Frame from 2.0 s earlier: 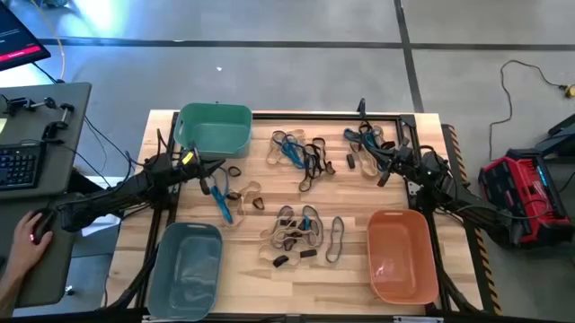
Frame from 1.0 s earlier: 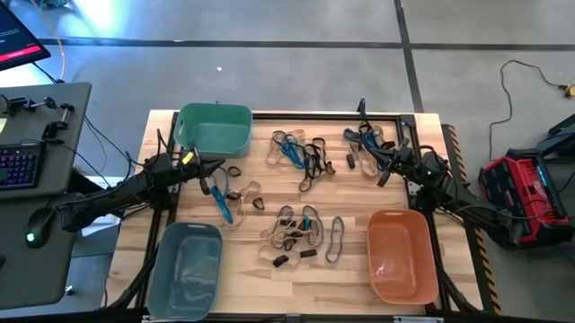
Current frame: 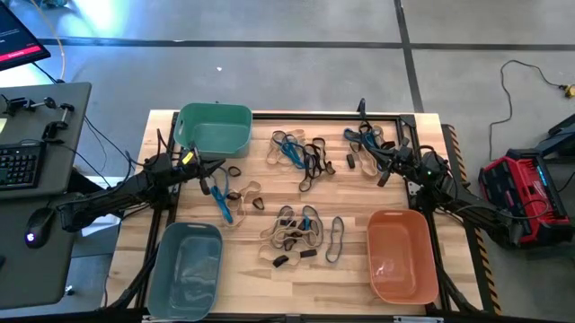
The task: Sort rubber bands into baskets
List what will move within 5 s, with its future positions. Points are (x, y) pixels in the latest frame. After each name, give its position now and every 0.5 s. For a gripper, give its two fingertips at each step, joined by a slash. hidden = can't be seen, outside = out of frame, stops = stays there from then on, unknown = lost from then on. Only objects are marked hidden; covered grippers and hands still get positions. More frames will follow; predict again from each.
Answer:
robot's right gripper: (369, 150)/(369, 150) (375, 141)/(375, 141) (365, 144)/(365, 144) (363, 159)/(364, 159) (358, 170)/(364, 166) (363, 174)/(369, 170) stops

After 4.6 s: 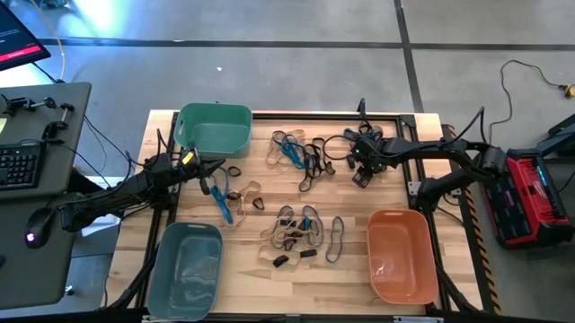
tan rubber band: hidden hidden hidden hidden hidden (299, 144) (276, 135) (239, 122) (229, 116) (234, 119) (239, 126)
robot's right gripper: (362, 175)/(367, 169) (362, 175)/(367, 169) (363, 174)/(364, 174) (360, 166)/(360, 166) (337, 150)/(337, 150) (302, 147)/(302, 147) (269, 139)/(269, 139) (236, 123)/(236, 123) (224, 116)/(224, 116) (232, 118)/(232, 118) (237, 126)/(237, 126)

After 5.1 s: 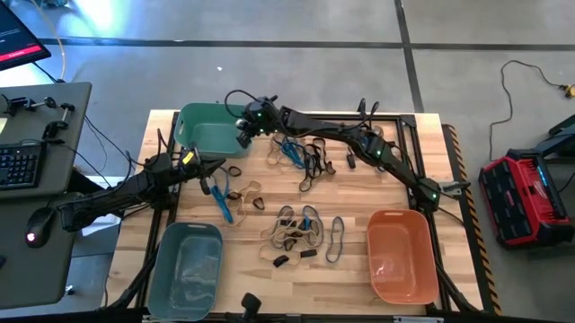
tan rubber band: (240, 127) (239, 129) (234, 135) stops
robot's left gripper: (226, 160)/(226, 160) (226, 160)/(226, 160) (226, 160)/(226, 160) (226, 160)/(226, 160) (225, 160)/(226, 160) (225, 160)/(226, 160) (225, 158)/(225, 158) (228, 164)/(228, 164) (238, 161)/(238, 161) (265, 161)/(265, 161) (282, 159)/(282, 159)
robot's right gripper: (238, 128)/(238, 128) (238, 130)/(240, 128) (233, 127)/(238, 120) (236, 130)/(238, 126) (235, 135)/(235, 135) (248, 140)/(248, 140) (283, 147)/(283, 147) (300, 154)/(300, 154) (301, 158)/(301, 158) (305, 162)/(305, 162) (317, 165)/(317, 165)

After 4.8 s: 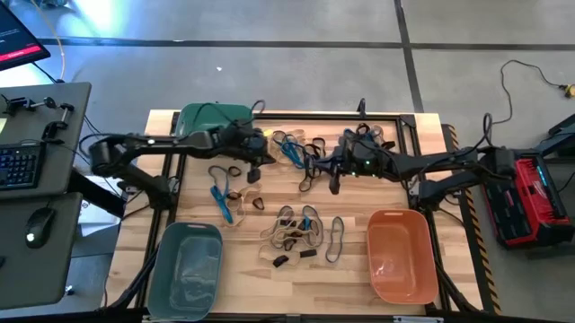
blue rubber band: (294, 153) (294, 153) (294, 153) (294, 153) (293, 154) (289, 158) (275, 177) (246, 220) (220, 250) (199, 268) (190, 274)
robot's left gripper: (276, 162)/(276, 162) (285, 154)/(286, 157) (287, 150)/(287, 157) (283, 152)/(282, 158) (284, 155)/(284, 156) (281, 146)/(281, 146) (269, 171)/(269, 171) (239, 212)/(239, 212) (203, 247)/(203, 247) (194, 254)/(194, 254) (181, 267)/(181, 267)

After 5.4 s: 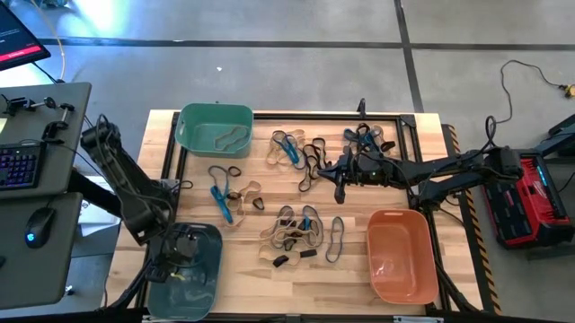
robot's left gripper: (179, 264)/(179, 264) (187, 268)/(187, 269) (194, 262)/(191, 269) (204, 254)/(204, 254) (222, 218)/(222, 218) (246, 174)/(246, 174) (267, 168)/(267, 168) (275, 169)/(275, 169) (277, 172)/(277, 172) (278, 178)/(278, 178) (278, 184)/(278, 184)
robot's right gripper: (317, 173)/(317, 173) (317, 173)/(317, 173) (317, 173)/(317, 173) (317, 173)/(317, 173) (317, 169)/(317, 169) (315, 157)/(315, 157) (316, 159)/(316, 156) (310, 164)/(313, 157) (301, 200)/(303, 191) (308, 229)/(310, 221) (315, 223)/(316, 217)

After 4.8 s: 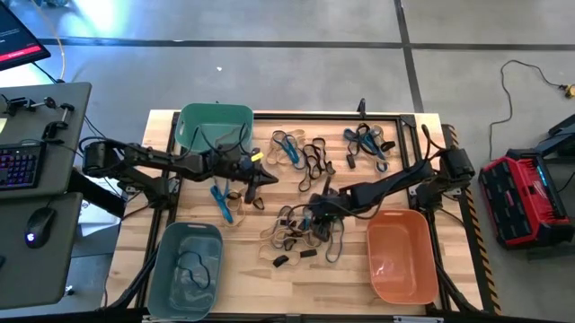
small black rubber band: (314, 227) (314, 227) (314, 227) hidden hidden hidden hidden hidden hidden (384, 254) (384, 254)
robot's right gripper: (312, 223)/(314, 216) (315, 223)/(316, 217) (314, 223)/(315, 222) (312, 219)/(312, 219) (344, 235)/(344, 235) (381, 247)/(381, 247) (387, 244)/(387, 244) (385, 248)/(387, 246) (380, 231)/(384, 227) (368, 196)/(368, 196) (370, 204)/(370, 204)

